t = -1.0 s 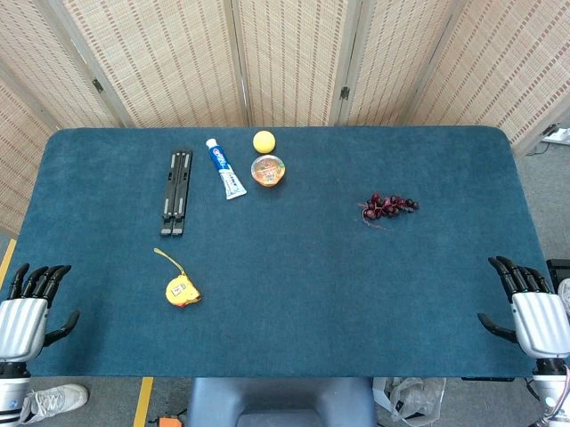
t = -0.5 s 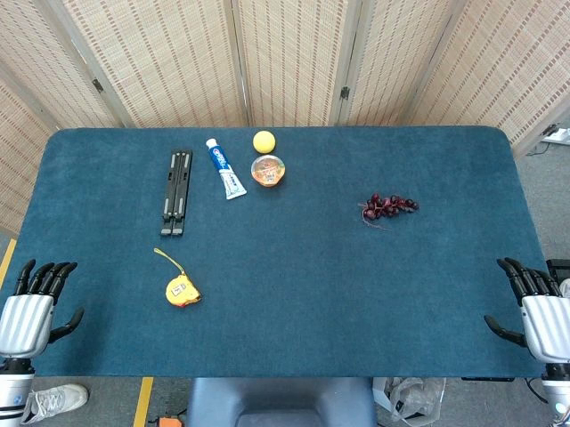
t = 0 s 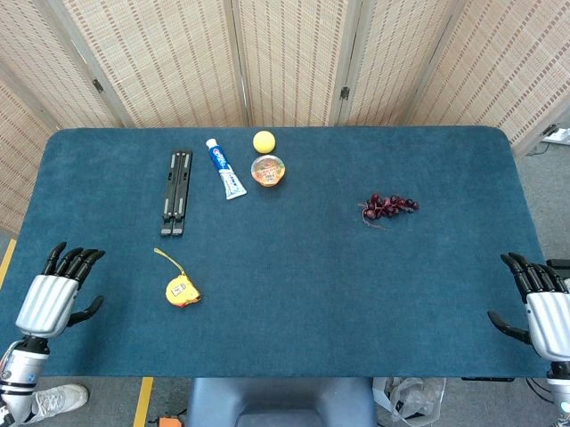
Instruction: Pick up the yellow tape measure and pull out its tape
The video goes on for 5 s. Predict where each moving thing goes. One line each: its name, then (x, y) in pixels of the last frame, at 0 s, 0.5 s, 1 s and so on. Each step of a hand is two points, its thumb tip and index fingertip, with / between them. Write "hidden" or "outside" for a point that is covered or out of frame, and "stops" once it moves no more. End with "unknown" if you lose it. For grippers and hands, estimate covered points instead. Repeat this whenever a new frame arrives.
yellow tape measure: (182, 291) (182, 291) (182, 291) (181, 292) (178, 294) (177, 294) (177, 294) (179, 287) (187, 268) (203, 251) (219, 249)
left robot hand: (102, 297)/(104, 253) (147, 294)/(166, 255) (164, 302)/(188, 269) (168, 308)/(191, 276) (165, 309)/(186, 278) (165, 308)/(186, 276) (166, 308)/(186, 278) (170, 301)/(185, 272) (178, 283)/(193, 252) (194, 267)/(210, 233) (209, 264)/(225, 229)
right robot hand: (489, 312)/(501, 255) (491, 312)/(503, 254) (494, 315)/(508, 257) (495, 316)/(509, 259) (495, 316)/(509, 259) (497, 317)/(511, 260) (498, 318)/(514, 260) (486, 314)/(498, 258) (432, 298)/(429, 248) (352, 275)/(346, 245) (301, 267)/(296, 240)

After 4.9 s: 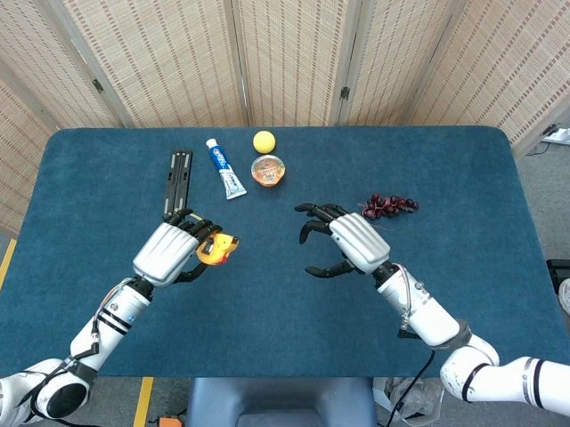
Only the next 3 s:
yellow tape measure: (216, 248) (233, 250) (243, 251) (242, 250) (240, 249) (234, 248) (226, 247)
left robot hand: (206, 263)/(222, 229) (224, 265)/(240, 230) (234, 266)/(250, 231) (233, 265)/(248, 231) (231, 265)/(246, 230) (225, 264)/(239, 229) (217, 262)/(231, 228)
right robot hand: (306, 269)/(301, 242) (277, 260)/(274, 235) (262, 258)/(259, 235) (262, 260)/(261, 243) (264, 254)/(265, 245) (268, 248)/(270, 244) (273, 247)/(274, 244)

